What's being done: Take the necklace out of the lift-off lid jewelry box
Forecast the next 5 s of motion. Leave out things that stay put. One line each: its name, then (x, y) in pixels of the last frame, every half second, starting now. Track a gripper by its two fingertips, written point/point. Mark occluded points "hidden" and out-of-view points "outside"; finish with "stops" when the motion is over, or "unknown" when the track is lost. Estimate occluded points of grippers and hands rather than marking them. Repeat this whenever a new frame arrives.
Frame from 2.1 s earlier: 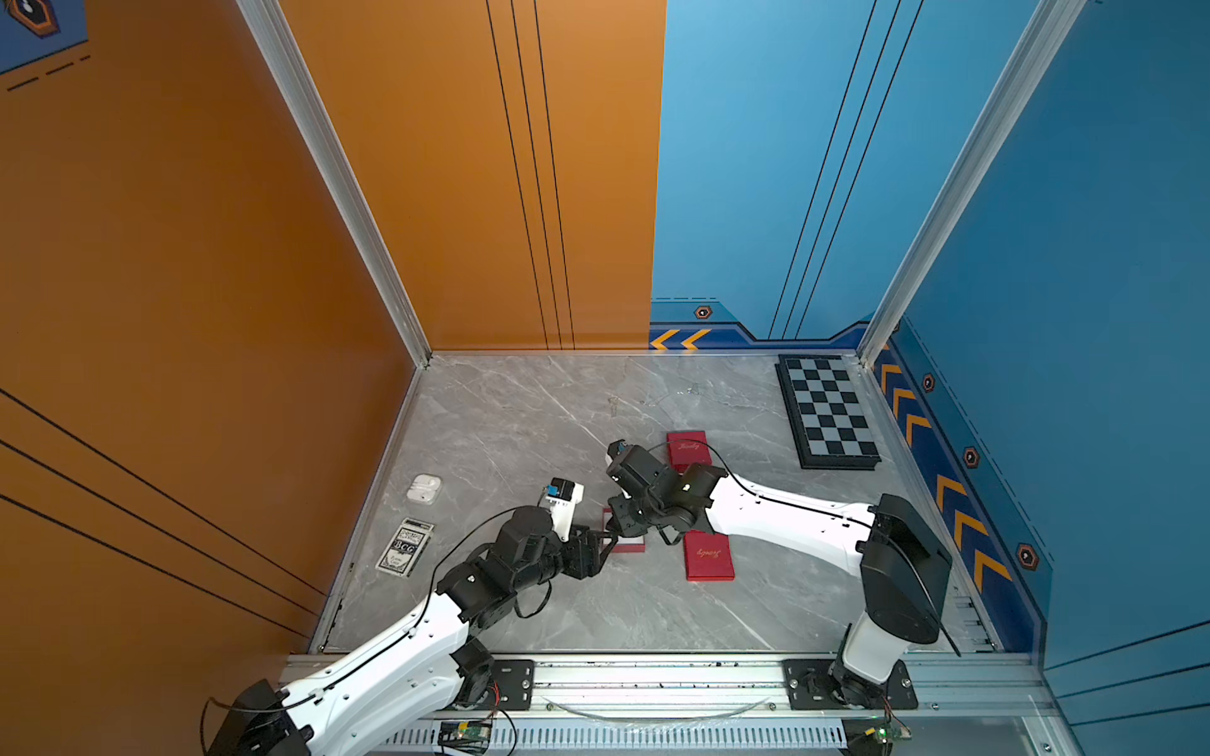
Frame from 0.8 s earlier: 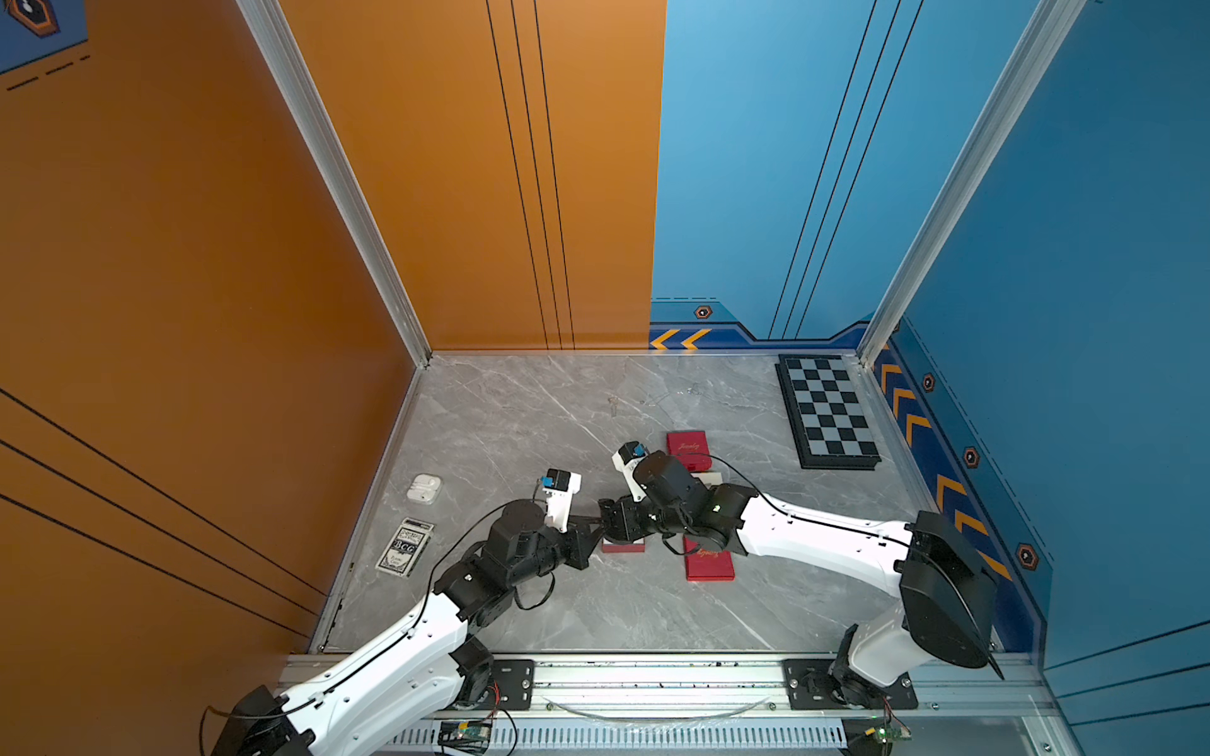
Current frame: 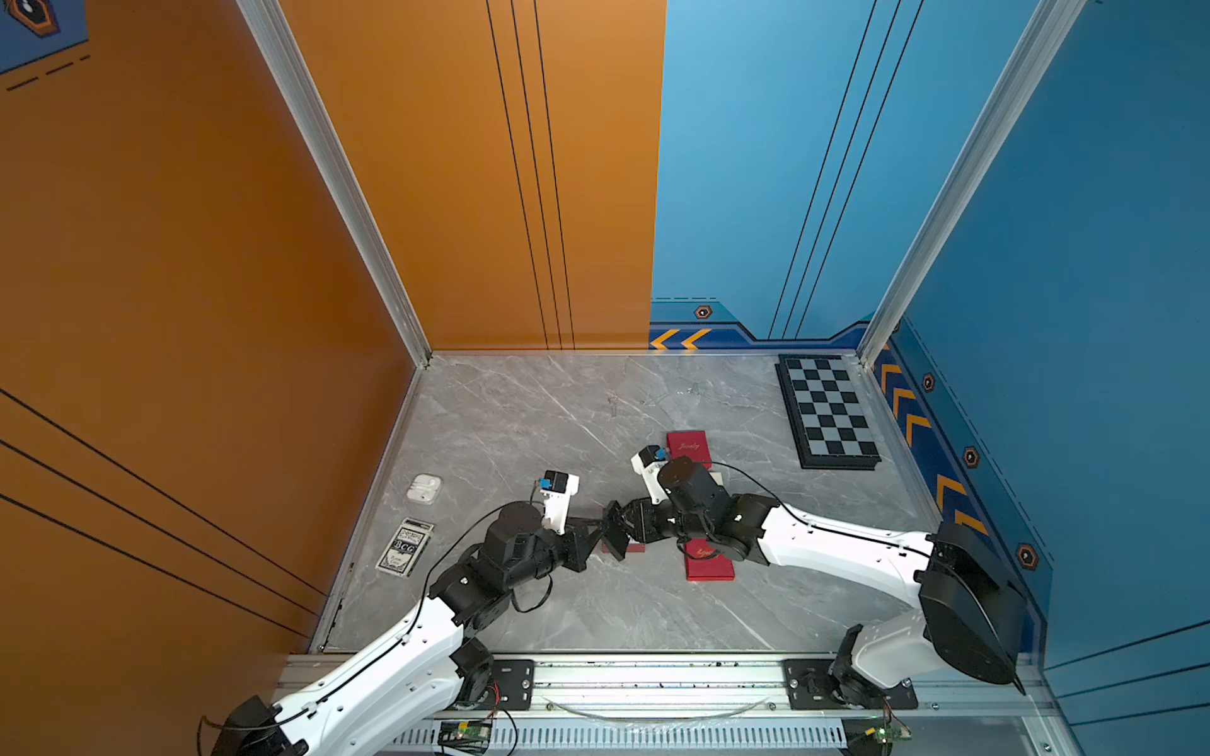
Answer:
black foam insert: (614, 529) (613, 529) (612, 524) (609, 507) (608, 493) (607, 479) (605, 472) (599, 483) (593, 503) (585, 520) (579, 528)
thin silver necklace: hidden hidden hidden (612, 504) (612, 490) (611, 475) (609, 464) (610, 448) (616, 426) (613, 421) (595, 429)
robot's left gripper: (607, 524)/(607, 524) (605, 523)/(606, 523) (605, 519)/(605, 519) (599, 498)/(600, 498) (594, 479)/(594, 479) (591, 467)/(591, 467) (588, 469)/(588, 469) (578, 479)/(578, 479) (575, 503)/(575, 504) (570, 515)/(570, 515) (564, 525)/(564, 525)
robot's right gripper: (614, 519)/(625, 517) (622, 526)/(635, 524) (627, 522)/(645, 519) (638, 533)/(658, 527) (621, 518)/(646, 507) (602, 502)/(621, 494) (612, 467)/(613, 467) (634, 419)/(634, 419) (633, 386)/(634, 386) (615, 385)/(616, 385) (592, 406)/(593, 406)

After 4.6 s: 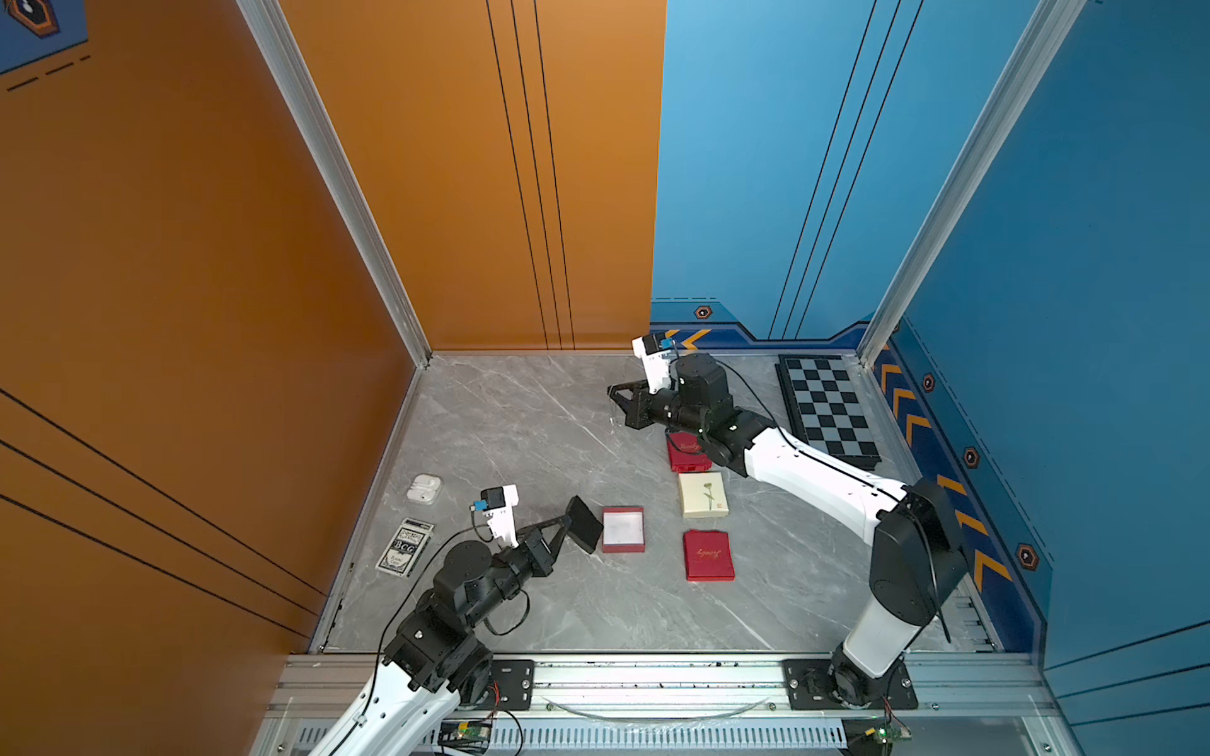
black foam insert: (582, 524) (578, 529) (575, 533) (575, 533) (574, 524) (589, 489) (604, 457) (611, 435) (614, 432) (622, 440) (632, 460)
thin silver necklace: (611, 423) (591, 430) (572, 430) (566, 417) stops
robot's left gripper: (569, 519)/(569, 519) (564, 527)/(564, 526) (563, 528)/(563, 528) (563, 528)/(563, 528) (562, 527)/(562, 527) (580, 486)/(581, 486) (595, 441)/(595, 441) (598, 433)/(599, 433) (603, 437)/(603, 437) (604, 439)/(607, 439) (598, 463)/(609, 461)
robot's right gripper: (608, 391)/(609, 390) (587, 410)/(588, 410) (568, 417)/(569, 417) (556, 408)/(558, 408) (580, 394)/(585, 394) (608, 395)/(618, 397) (637, 433)/(655, 440) (618, 446)/(634, 455) (616, 440)/(623, 447) (625, 441)/(625, 441) (645, 462)/(646, 462)

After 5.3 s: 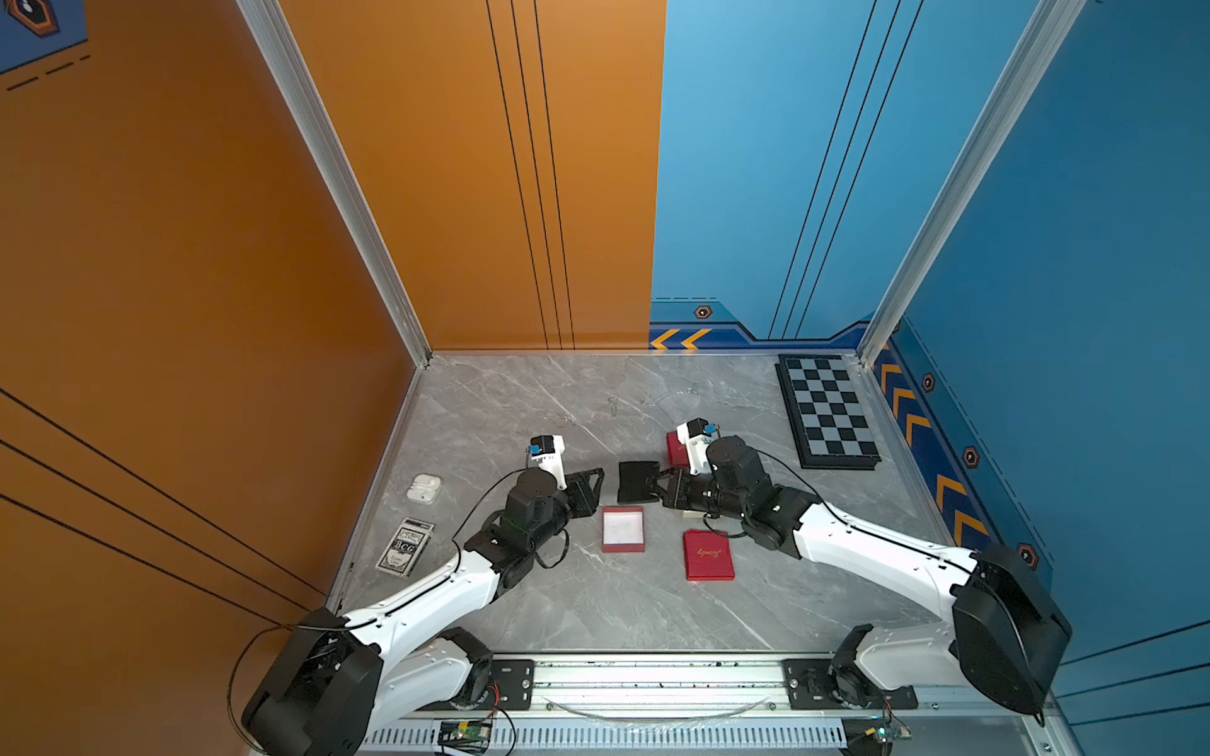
black foam insert: (637, 482) (624, 516) stops
robot's left gripper: (590, 475)/(603, 472) (588, 506)/(601, 506) (597, 521)/(610, 522) (608, 516)/(620, 517) (613, 524)/(623, 525) (617, 530)/(626, 532) (619, 529)/(627, 531) (619, 528)/(628, 530) (621, 527)/(629, 529) (624, 522)/(632, 522) (600, 510)/(614, 512)
robot's right gripper: (647, 482)/(648, 482) (633, 514)/(633, 514) (632, 518)/(632, 518) (630, 523)/(630, 523) (630, 527)/(630, 527) (630, 530)/(635, 531) (631, 524)/(643, 525) stops

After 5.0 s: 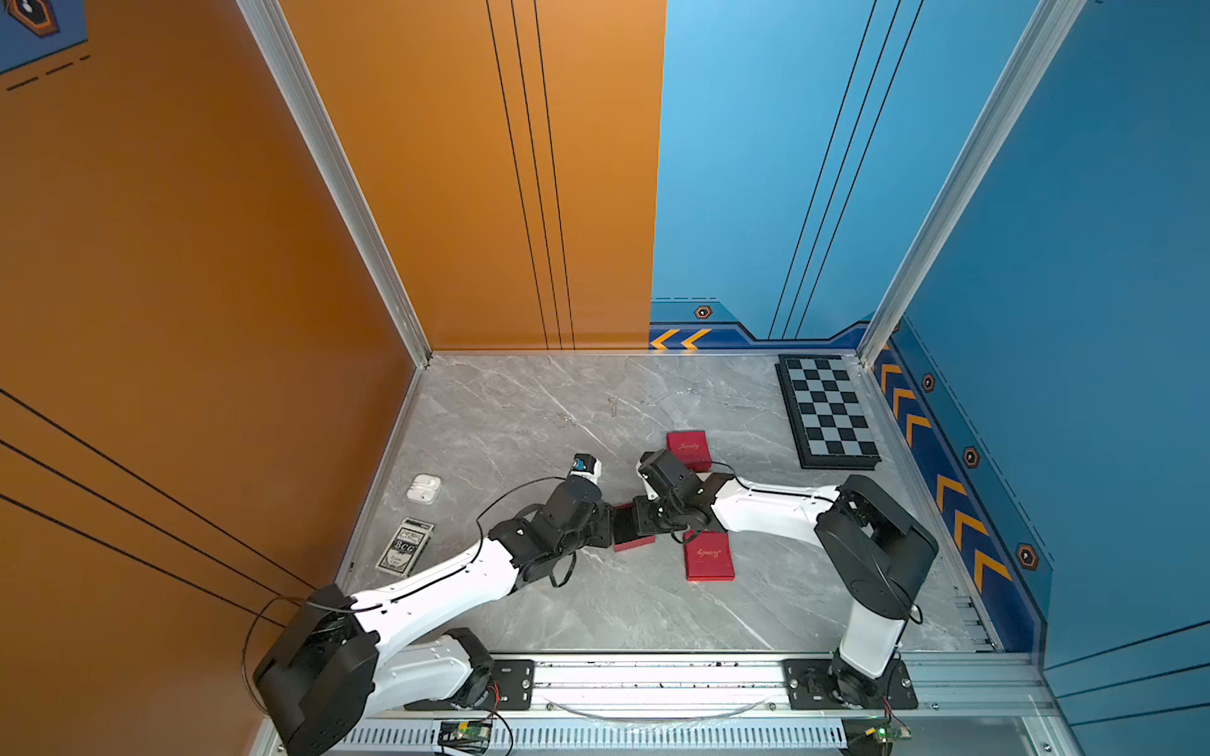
red jewelry box lid: (709, 556) (709, 556) (709, 556) (709, 556) (709, 556) (709, 556) (695, 547) (662, 532) (633, 524) stops
robot's left gripper: (600, 510)/(614, 512) (567, 509)/(589, 512) (566, 517)/(590, 520) (566, 519)/(591, 523) (565, 520)/(590, 523) (564, 521)/(590, 525) (564, 521)/(590, 524) (560, 526)/(587, 529) stops
robot's right gripper: (632, 521)/(637, 521) (638, 509)/(654, 507) (683, 545)/(729, 540) (686, 557)/(735, 551) (686, 555)/(734, 550) (686, 556)/(729, 552) (676, 550)/(716, 545) (643, 534)/(683, 524) (613, 524)/(651, 512) stops

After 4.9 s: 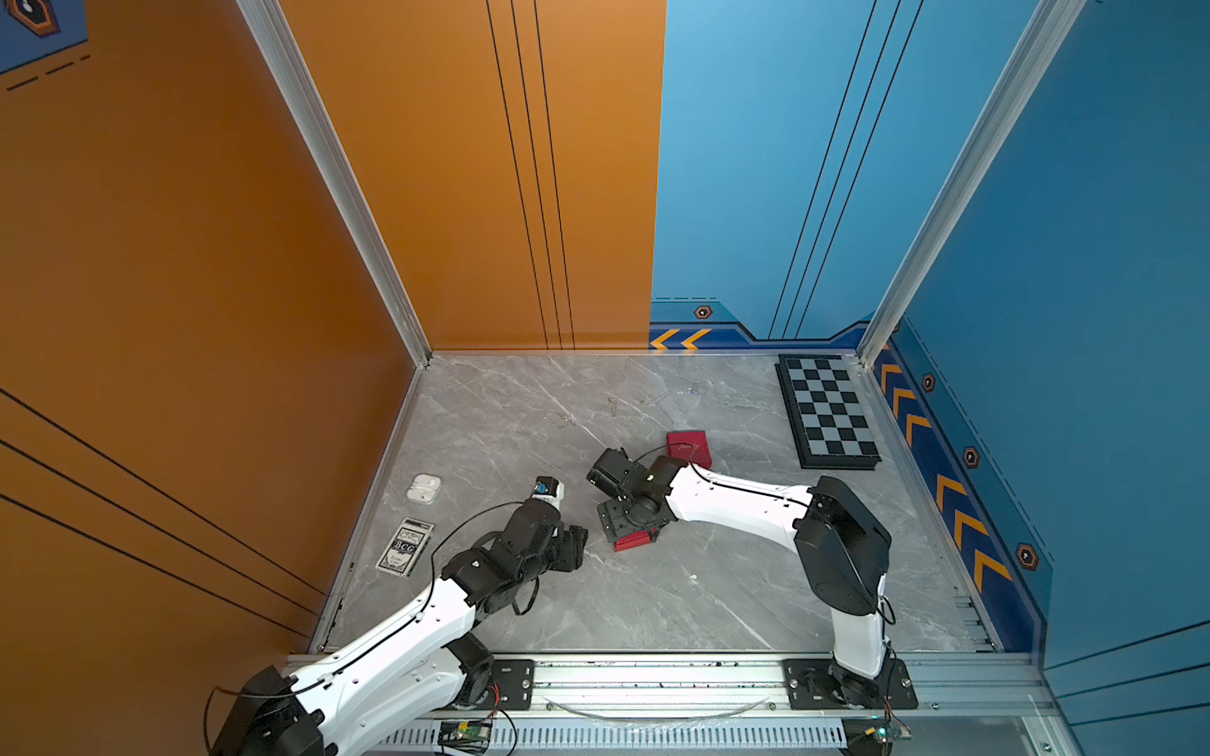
robot's left gripper: (557, 531)/(586, 534) (564, 538)/(590, 540) (577, 539)/(594, 541) (587, 534)/(599, 535) (592, 533)/(604, 534) (593, 531)/(607, 532) (595, 528)/(610, 529) (596, 527)/(610, 528) (592, 529)/(608, 530) (570, 534)/(590, 535) (569, 534)/(589, 535)

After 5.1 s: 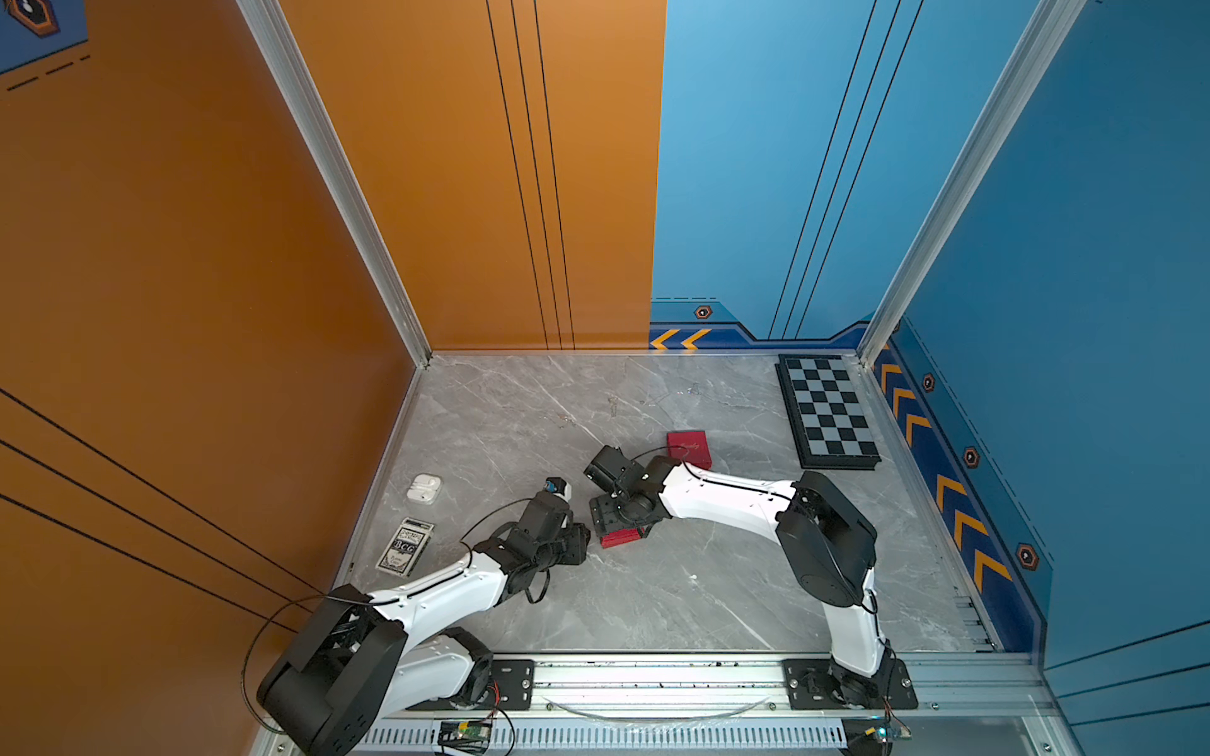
red jewelry box base: (620, 525) (616, 525) (616, 524) (633, 501) (645, 493) stops
red jewelry box lid: (620, 524) (616, 524) (616, 522) (633, 499) (645, 491) stops
robot's right gripper: (599, 523)/(635, 514) (599, 524)/(635, 514) (601, 523)/(636, 513) (618, 496)/(653, 491) (624, 494)/(664, 486) (627, 498)/(669, 487) (628, 482)/(665, 474) (629, 482)/(656, 476) (629, 485)/(651, 480) (635, 473)/(656, 470) (629, 475)/(653, 470)

